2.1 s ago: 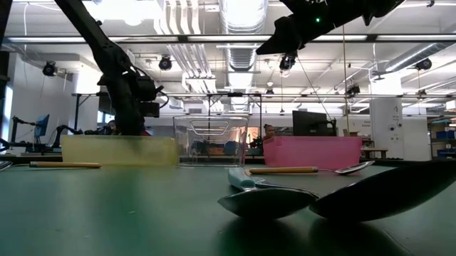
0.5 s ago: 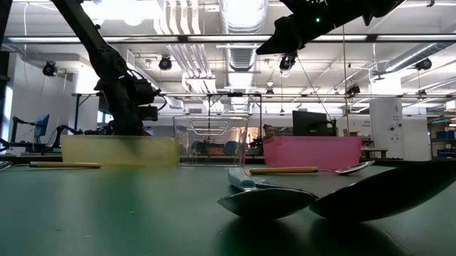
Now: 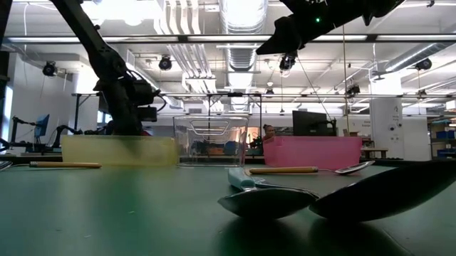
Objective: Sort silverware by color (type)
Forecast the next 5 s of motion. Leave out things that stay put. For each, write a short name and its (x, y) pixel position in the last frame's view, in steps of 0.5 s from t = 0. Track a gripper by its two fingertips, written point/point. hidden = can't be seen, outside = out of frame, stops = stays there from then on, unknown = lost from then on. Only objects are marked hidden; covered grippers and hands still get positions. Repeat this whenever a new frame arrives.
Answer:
robot's left gripper: (140, 160)/(140, 160) (139, 161)/(139, 161) (140, 160)/(140, 160) (140, 160)/(140, 160) (137, 161)/(137, 162) (138, 161)/(138, 161) (143, 155)/(142, 155) (151, 130)/(151, 130) (167, 91)/(167, 89) (166, 67)/(166, 65) (166, 67)/(167, 65)
robot's right gripper: (256, 53)/(259, 52) (256, 53)/(259, 52) (256, 53)/(259, 52) (256, 53)/(259, 52) (256, 53)/(259, 52) (256, 53)/(259, 52) (256, 53)/(259, 52) (256, 51)/(259, 52) (249, 41)/(251, 48) (246, 73)/(250, 82) (286, 107)/(291, 113)

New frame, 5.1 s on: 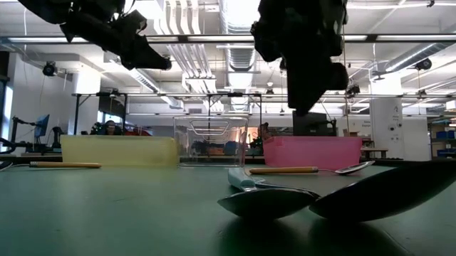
teal-handled spoon: (264, 196) (264, 196) (264, 196) (264, 196) (264, 196) (264, 196) (264, 196) (264, 196) (264, 196) (264, 196) (281, 196)
robot's left gripper: (167, 67)/(167, 65) (170, 64)/(169, 61) (169, 64)/(169, 61) (169, 41)/(163, 37) (187, 43)/(178, 40) (214, 58)/(201, 58) (229, 104)/(207, 106) (245, 111)/(211, 115) (247, 141)/(212, 146) (260, 165)/(227, 173) (254, 185)/(224, 190)
robot's right gripper: (297, 108)/(303, 115) (400, 125)/(401, 129) (449, 128)/(449, 130) (451, 127)/(449, 130) (405, 103)/(401, 108) (335, 23)/(336, 34) (315, 1)/(315, 14) (302, 9)/(302, 20) (289, 6)/(288, 17) (290, 29)/(289, 39) (293, 38)/(292, 48)

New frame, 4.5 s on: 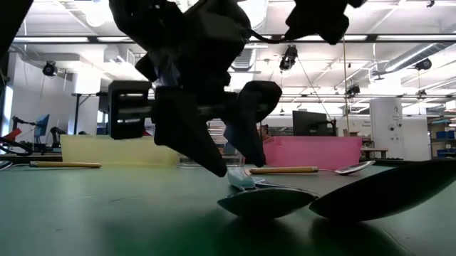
teal-handled spoon: (264, 196) (281, 196) (267, 191) (235, 142) (190, 69) (194, 32) (199, 47) (197, 49) stops
all-metal spoon: (365, 191) (369, 194) (370, 198) stops
robot's left gripper: (260, 165)/(227, 173) (254, 185)/(224, 190) (232, 191)/(222, 192) (208, 140)/(201, 141) (203, 68)/(202, 70) (189, 39)/(191, 39) (198, 49)/(201, 50) (191, 56)/(194, 57) stops
robot's right gripper: (290, 29)/(289, 39) (293, 38)/(292, 48) (292, 38)/(292, 48) (288, 51)/(289, 58) (274, 35)/(275, 40) (245, 31)/(249, 36) (227, 26)/(233, 31) (217, 36)/(223, 41) (214, 33)/(222, 42) (218, 37)/(227, 48) (217, 39)/(221, 43)

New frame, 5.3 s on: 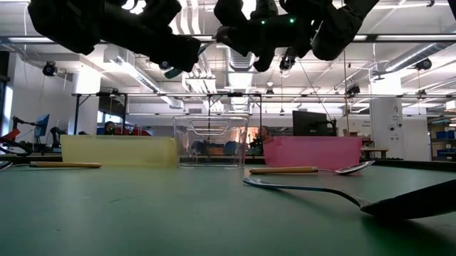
teal-handled spoon: (197, 53) (202, 59) (206, 65) (208, 66) (208, 72) (208, 92) (208, 108) (208, 124) (209, 132) (210, 134) (211, 137)
robot's left gripper: (193, 57)/(197, 58) (189, 51)/(202, 56) (176, 24)/(188, 26) outside outside (156, 19)/(157, 17) stops
robot's right gripper: (219, 39)/(219, 40) (219, 40)/(219, 40) (220, 43)/(220, 43) (215, 41)/(215, 41) (213, 50)/(213, 50) (209, 74)/(209, 74) (203, 104)/(203, 104) (206, 110)/(206, 110) (208, 113)/(208, 113) (210, 116)/(210, 116) (210, 116)/(210, 116)

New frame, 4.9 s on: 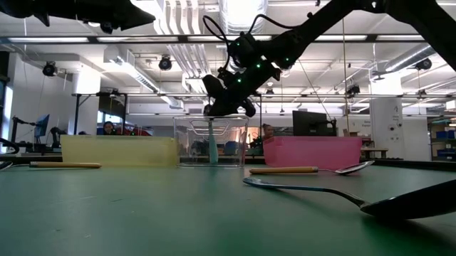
teal-handled spoon: (211, 135) (213, 144) (214, 152) (216, 161) stops
robot's left gripper: (153, 20)/(155, 19) (153, 20)/(155, 19) (153, 20)/(155, 19) (153, 20)/(155, 19) (159, 28)/(161, 26) (186, 54)/(187, 54) (206, 98)/(206, 98) (212, 130)/(212, 130) (213, 135)/(213, 135) (211, 144)/(211, 144) (210, 153)/(210, 153)
robot's right gripper: (210, 116)/(210, 116) (210, 116)/(210, 116) (210, 117)/(212, 117) (210, 116)/(212, 116) (221, 85)/(222, 86) (242, 46)/(243, 47) (263, 44)/(264, 44) (263, 47)/(264, 48) (264, 51)/(265, 52) stops

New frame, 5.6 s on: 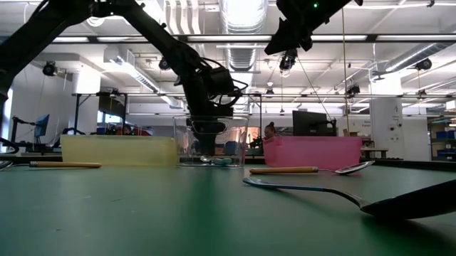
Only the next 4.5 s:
robot's left gripper: (212, 154)/(212, 154) (214, 153)/(214, 153) (215, 154)/(215, 154) (214, 158)/(214, 158) (218, 162)/(218, 162) (222, 154)/(222, 154) (212, 148)/(212, 148) (213, 156)/(213, 156) (218, 154)/(218, 154) (220, 147)/(220, 147)

